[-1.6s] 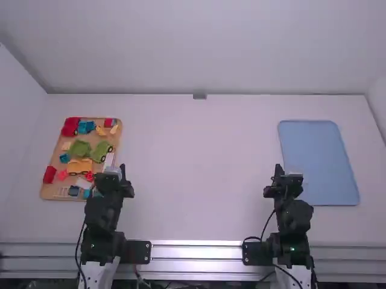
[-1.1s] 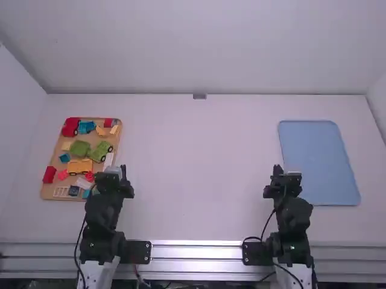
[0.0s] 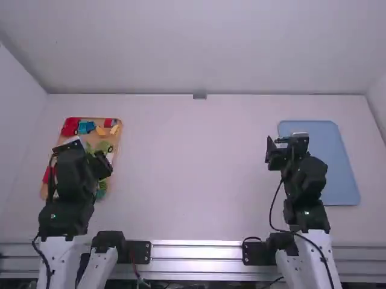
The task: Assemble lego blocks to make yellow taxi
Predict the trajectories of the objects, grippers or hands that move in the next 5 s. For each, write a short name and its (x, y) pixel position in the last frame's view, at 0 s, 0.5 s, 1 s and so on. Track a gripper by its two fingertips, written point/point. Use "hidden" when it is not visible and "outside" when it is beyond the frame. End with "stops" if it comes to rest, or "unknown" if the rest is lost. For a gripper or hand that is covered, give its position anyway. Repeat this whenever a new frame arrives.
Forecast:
robot's left gripper: (83, 161)/(102, 152) (48, 165)/(73, 145) (19, 179)/(43, 151) (38, 161)/(59, 138) (54, 162)/(72, 140) (55, 165)/(69, 141) (68, 171)/(79, 152) (77, 172)/(85, 152) (78, 172)/(87, 153) (78, 168)/(92, 150) (76, 178)/(87, 159)
robot's right gripper: (269, 136)/(288, 135) (264, 118)/(291, 115) (261, 110)/(291, 106) (259, 109)/(289, 105) (255, 110)/(285, 104) (255, 111)/(284, 106) (251, 110)/(280, 105) stops

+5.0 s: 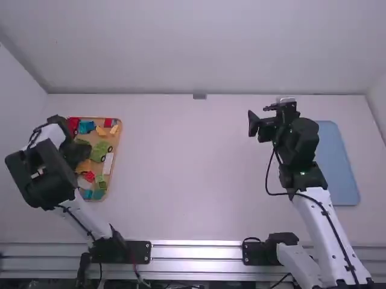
yellow wheeled car base: (80, 167) hidden hidden hidden hidden (173, 144) (197, 174) (197, 177) stops
robot's left gripper: (76, 178)/(87, 159) (80, 180)/(88, 161) (83, 177)/(86, 159) (83, 176)/(85, 164) (92, 147)/(102, 136) (166, 145)/(174, 155) (190, 168)/(188, 180) (190, 170)/(188, 185) (190, 157)/(192, 178) (159, 119)/(179, 131) (98, 112)/(125, 105)
robot's right gripper: (249, 111)/(278, 106) (249, 110)/(278, 105) (249, 111)/(278, 105) (249, 112)/(278, 106) (246, 112)/(275, 107) (243, 113)/(271, 107) (239, 115)/(267, 107) stops

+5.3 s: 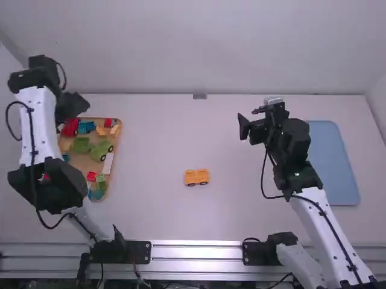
robot's left gripper: (60, 130)/(83, 112) (31, 149)/(48, 125) (42, 133)/(65, 115) (55, 128)/(82, 115) (43, 133)/(70, 118) (22, 132)/(51, 120) (30, 138)/(57, 132) (51, 143)/(71, 142) (60, 145)/(74, 144) (63, 146)/(75, 146) (65, 147)/(73, 147)
robot's right gripper: (239, 114)/(267, 106) (239, 114)/(267, 106) (239, 113)/(267, 105) (239, 113)/(267, 106) (239, 112)/(267, 105) (239, 113)/(267, 106) (235, 114)/(263, 107) (232, 115)/(260, 107) stops

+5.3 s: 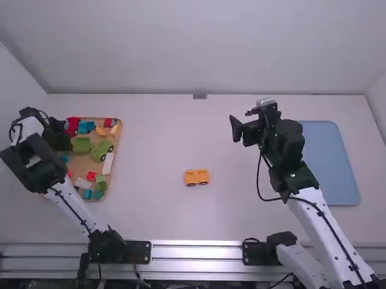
small yellow brick: hidden hidden hidden hidden (165, 156) hidden hidden hidden (168, 177) stops
robot's left gripper: (65, 149)/(72, 149) (51, 135)/(58, 133) (93, 137)/(101, 134) (151, 150)/(156, 145) (167, 162)/(169, 155) (168, 174)/(169, 167) (168, 179)/(168, 172) (168, 187)/(169, 165) (163, 179)/(170, 156) (141, 124)/(169, 128) (147, 128)/(155, 153)

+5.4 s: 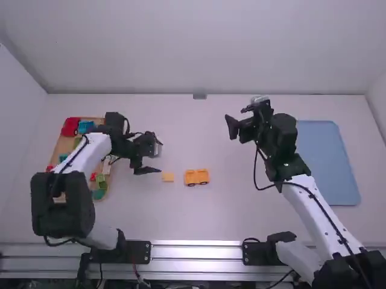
small yellow brick: (168, 177) (168, 177) (168, 177) (169, 178) (177, 175) (184, 173) (190, 171) stops
robot's left gripper: (162, 145)/(160, 170) (172, 166)/(170, 187) (169, 168)/(170, 186) (169, 174)/(170, 182) (169, 175)/(169, 182) (181, 166)/(181, 174) (191, 169)/(190, 177) (192, 168)/(193, 175) (191, 173)/(192, 180) stops
robot's right gripper: (226, 116)/(252, 106) (222, 118)/(247, 107) (219, 119)/(244, 108) (216, 120)/(240, 108) (212, 140)/(233, 123) (206, 179)/(209, 155) (205, 183)/(204, 160) (199, 182)/(198, 160) (198, 181)/(197, 168) stops

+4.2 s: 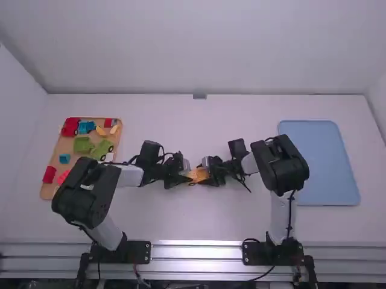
robot's right gripper: (198, 182)/(197, 167) (199, 181)/(197, 167) (199, 182)/(198, 167) (198, 181)/(197, 165) (198, 184)/(196, 162) (189, 184)/(187, 164) (193, 180)/(193, 167) stops

